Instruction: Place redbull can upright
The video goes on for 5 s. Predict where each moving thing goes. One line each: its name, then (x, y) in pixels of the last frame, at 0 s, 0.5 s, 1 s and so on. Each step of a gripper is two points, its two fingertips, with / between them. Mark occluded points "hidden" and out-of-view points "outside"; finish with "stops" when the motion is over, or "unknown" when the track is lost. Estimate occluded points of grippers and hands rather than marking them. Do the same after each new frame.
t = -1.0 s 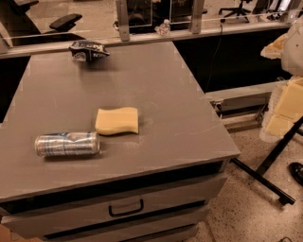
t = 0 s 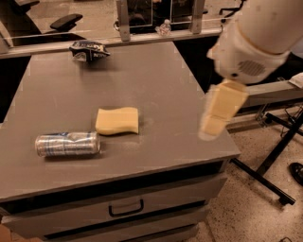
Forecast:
silver and blue Red Bull can: (68, 144) (68, 144) (68, 144) (68, 144) (68, 144) (68, 144) (68, 144) (68, 143) (70, 140) (91, 106) (120, 81)
robot gripper: (206, 137)/(209, 54) (184, 139)/(189, 57) (164, 138)/(170, 58) (126, 142)/(131, 63) (83, 152)/(89, 74) (69, 160)/(75, 84) (56, 167)/(60, 94) (49, 167)/(53, 108) (55, 153)/(58, 130) (75, 116)/(80, 95) (105, 88)/(112, 70)

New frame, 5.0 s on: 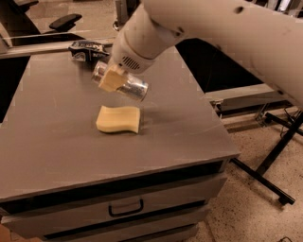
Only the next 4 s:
silver and blue Red Bull can: (120, 81) (127, 80) (132, 71) (138, 65) (140, 69) (141, 78) (140, 82) (141, 83) (142, 84)
robot gripper: (105, 88)/(112, 70) (113, 82)/(123, 64) (120, 71)/(131, 53) (127, 63)/(140, 48) (130, 66)/(144, 54) (131, 75)/(147, 64) (130, 78)/(147, 68) (130, 85)/(154, 70) (127, 99)/(171, 72)

